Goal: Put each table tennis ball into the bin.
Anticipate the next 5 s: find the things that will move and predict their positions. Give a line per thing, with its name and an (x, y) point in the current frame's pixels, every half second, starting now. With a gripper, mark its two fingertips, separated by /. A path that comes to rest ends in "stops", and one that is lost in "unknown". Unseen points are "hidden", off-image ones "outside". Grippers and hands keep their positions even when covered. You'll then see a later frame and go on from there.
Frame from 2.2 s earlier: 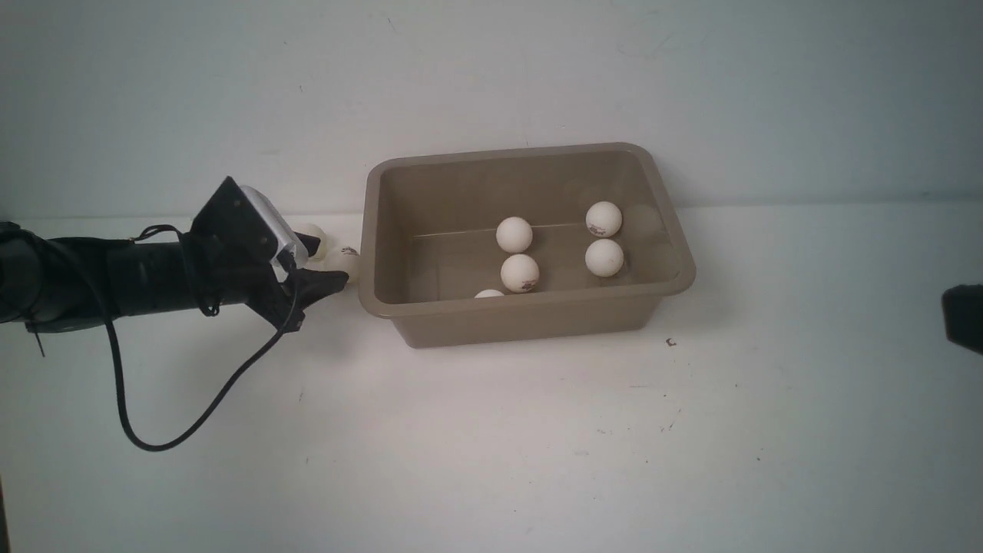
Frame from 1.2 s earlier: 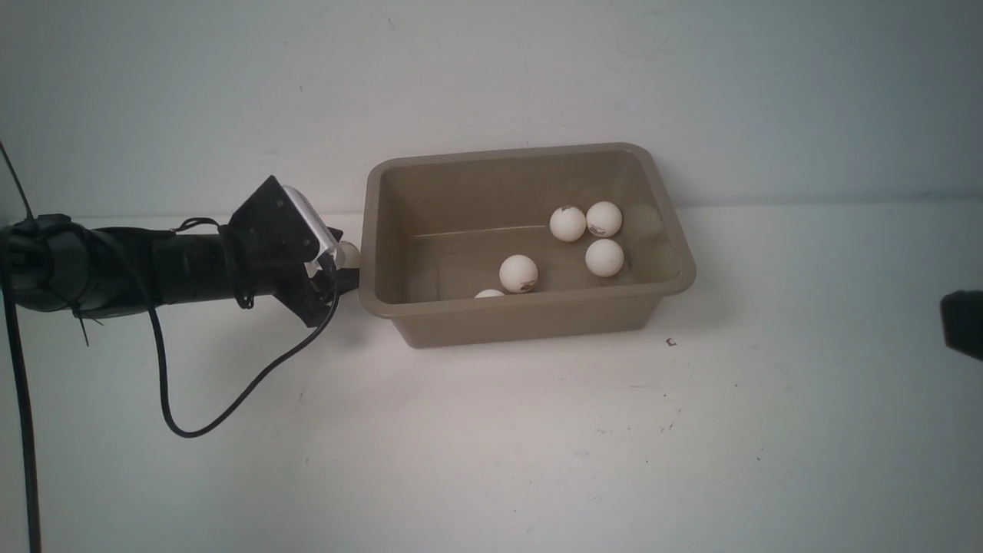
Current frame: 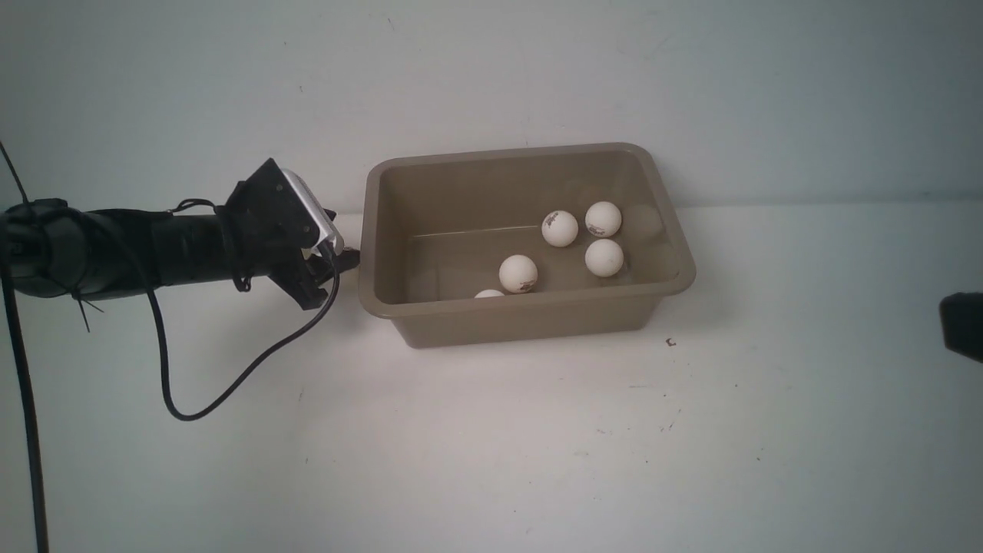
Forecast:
white table tennis ball: (341, 257) (344, 262) (341, 247) (338, 226) (348, 208) (407, 208) (453, 234) (482, 269) (490, 259) (497, 254) (505, 250)
white table tennis ball: hidden hidden hidden (275, 292) (283, 297) (295, 305) (304, 309) (309, 310) (309, 310) hidden hidden
robot's left gripper: (335, 220)/(357, 253) (346, 243)/(366, 275) (351, 246)/(366, 270) (345, 197)/(361, 223) (342, 166)/(359, 194) (429, 161)/(441, 192) (417, 145)/(439, 184) (288, 229)/(306, 255) (297, 266)/(319, 298) (303, 295)/(325, 325) (298, 204)/(316, 229)
robot's right gripper: (951, 315)/outside (950, 319)/outside (947, 319)/outside (944, 320)/outside (944, 320)/outside (944, 320)/outside (943, 322)/outside (942, 325)/outside (941, 338)/outside (938, 350)/outside (930, 352)/outside

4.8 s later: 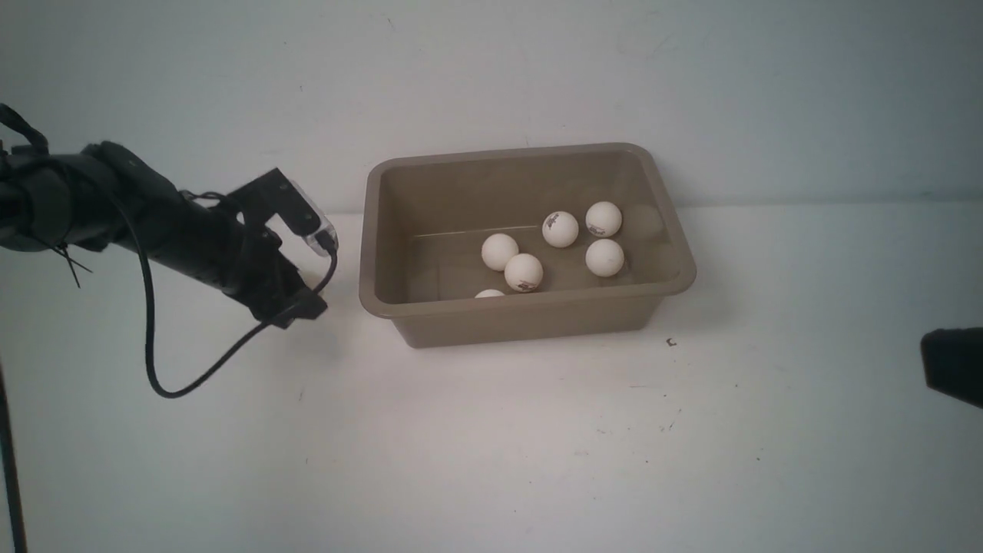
white table tennis ball: (501, 252) (511, 247) (523, 246) (530, 247) (530, 249) (537, 251) stops
white table tennis ball: hidden (379, 146) (409, 227) (449, 233) (493, 232) (508, 233) stops
robot's left gripper: (305, 289)/(320, 310) (384, 141)/(401, 168) (415, 153)/(445, 190) outside outside outside outside outside outside outside outside
robot's right gripper: (930, 350)/outside (930, 352)/outside (938, 313)/outside outside outside outside outside outside outside outside outside

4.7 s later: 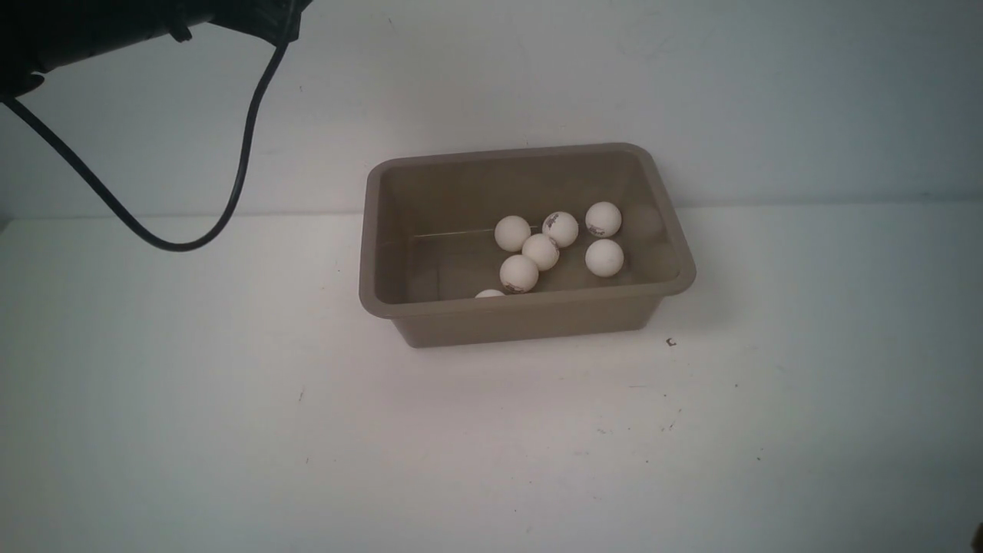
robot's left gripper: outside outside outside (110, 38)/(188, 48) outside outside/(87, 532) outside outside stops

